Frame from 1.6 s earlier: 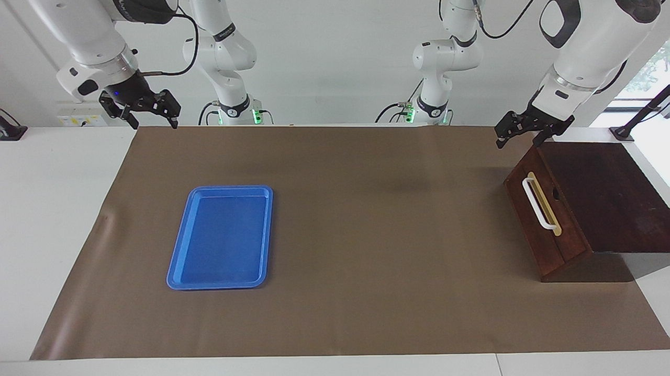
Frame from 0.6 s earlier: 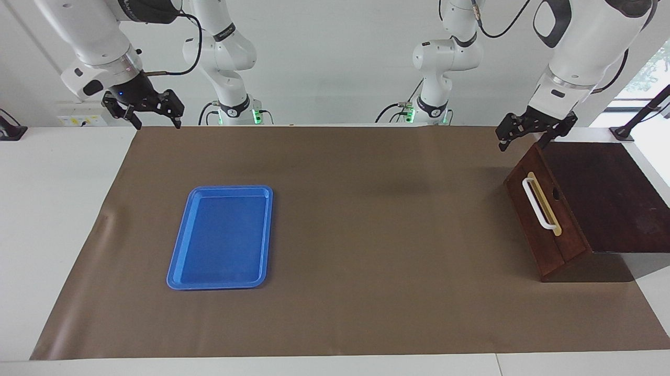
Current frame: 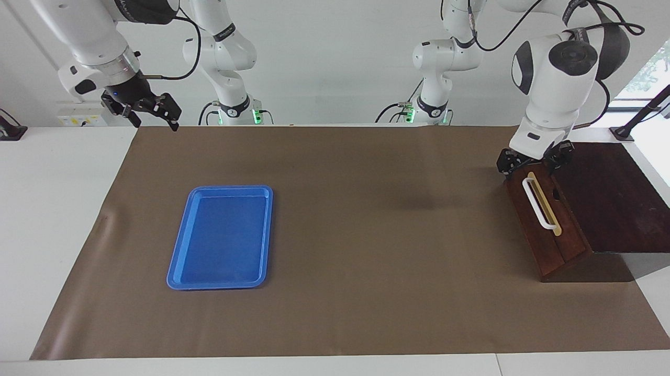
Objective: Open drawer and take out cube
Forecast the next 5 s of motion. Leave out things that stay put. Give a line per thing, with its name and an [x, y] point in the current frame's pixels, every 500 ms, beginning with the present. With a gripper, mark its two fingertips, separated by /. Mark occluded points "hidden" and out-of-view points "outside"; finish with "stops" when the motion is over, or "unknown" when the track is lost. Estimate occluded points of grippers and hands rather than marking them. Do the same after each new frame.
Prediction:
wooden drawer with white handle: [576, 206] [576, 206] [576, 206] [576, 206] [574, 206] [559, 206] [543, 206] [533, 206] stops
yellow cube: hidden hidden hidden hidden hidden hidden [535, 197] [523, 197] stops
robot's left gripper: [510, 179]/[548, 174] [505, 205]/[541, 202] [509, 210]/[544, 207] [512, 212]/[548, 209] [505, 215]/[539, 211] [491, 218]/[525, 213] [469, 217]/[502, 213] [458, 217]/[490, 212] [454, 213]/[487, 207] [470, 205]/[502, 194] [534, 206]/[548, 183]
robot's right gripper: [140, 125]/[175, 129] [146, 119]/[171, 135] [168, 118]/[174, 143] [190, 126]/[180, 153] [215, 146]/[206, 176] [256, 175]/[253, 204] [278, 194]/[280, 221] [289, 190]/[295, 218] [294, 184]/[297, 213] [294, 184]/[295, 213] [297, 190]/[295, 220]

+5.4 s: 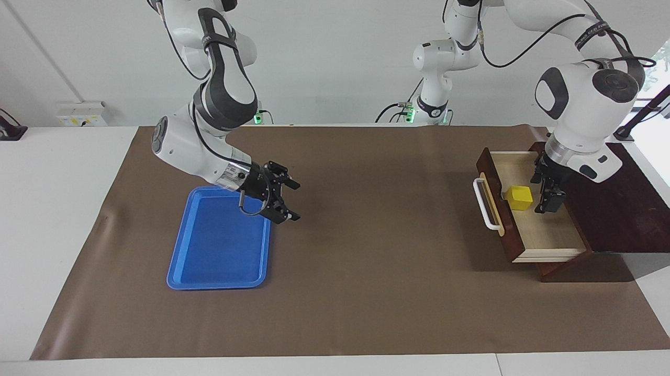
yellow cube: [518, 197] [518, 197] [518, 198] [520, 199] [524, 195] [509, 182] [435, 185] [382, 185] [361, 185] stops
robot's left gripper: [541, 211]/[536, 184] [548, 210]/[536, 184] [538, 212]/[524, 187] [532, 210]/[523, 194] [541, 208]/[531, 192] [528, 189]/[519, 172] [444, 191]/[437, 175] [398, 197]/[389, 182] [373, 193]/[363, 178] stops

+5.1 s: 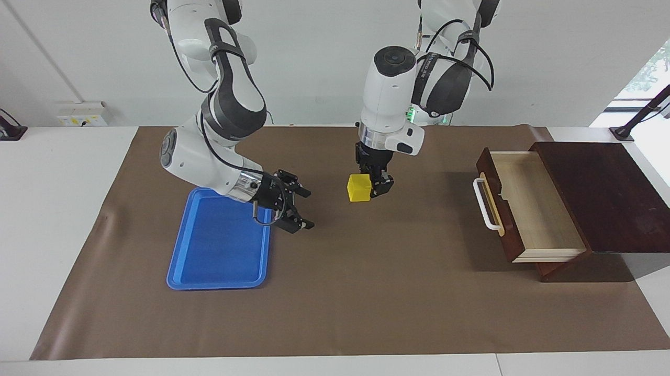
robot's right gripper: [309, 197]/[312, 225] [328, 193]/[336, 220] [326, 187]/[338, 212] [328, 182]/[340, 207] [329, 181]/[341, 207] [336, 184]/[348, 209] [345, 184]/[357, 208] [349, 184]/[362, 207] [351, 187]/[362, 208] [354, 191]/[361, 206] [351, 193]/[358, 208]

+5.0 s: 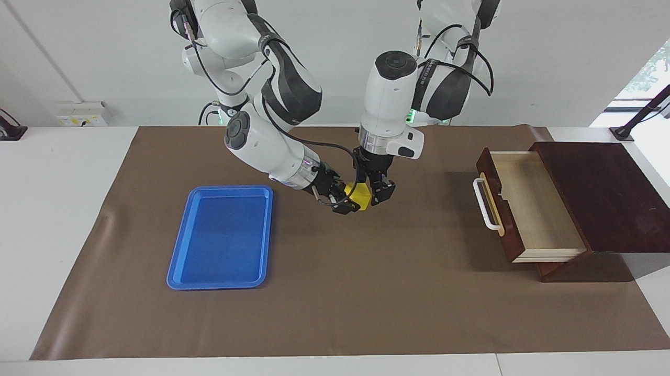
wooden drawer with white handle: [529, 206] [529, 206] [529, 206] [529, 206] [535, 206] [555, 206] [571, 206] stops
yellow cube: [357, 195] [342, 205] [258, 222] [221, 219] [218, 209] stops
robot's left gripper: [374, 203]/[362, 186] [411, 208]/[392, 183] [462, 211]/[447, 183] [493, 210]/[482, 182] [502, 213]/[491, 186] [531, 212]/[519, 186] [551, 210]/[538, 184] [554, 210]/[542, 183] [559, 203]/[547, 176] [544, 180]/[542, 154] [519, 154]/[537, 136]
robot's right gripper: [350, 194]/[357, 209] [336, 202]/[341, 218] [255, 218]/[254, 236] [216, 212]/[215, 229] [219, 205]/[218, 220] [215, 207]/[214, 222] [217, 210]/[214, 225] [222, 208]/[220, 223] [221, 205]/[218, 223] [204, 197]/[205, 220] [180, 168]/[192, 188]

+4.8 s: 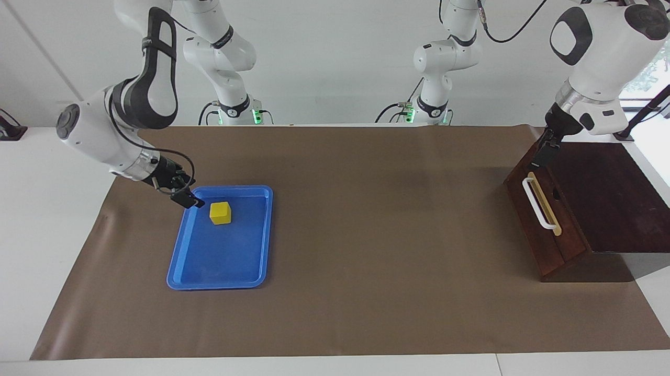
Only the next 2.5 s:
robot's left gripper: [533, 167]/[542, 144] [505, 141]/[533, 129] [502, 141]/[535, 135] [499, 138]/[533, 136] [489, 136]/[525, 137] [491, 136]/[526, 137]
robot's right gripper: [193, 184]/[202, 205] [160, 158]/[179, 175] [157, 150]/[188, 157] [162, 151]/[196, 153] stops

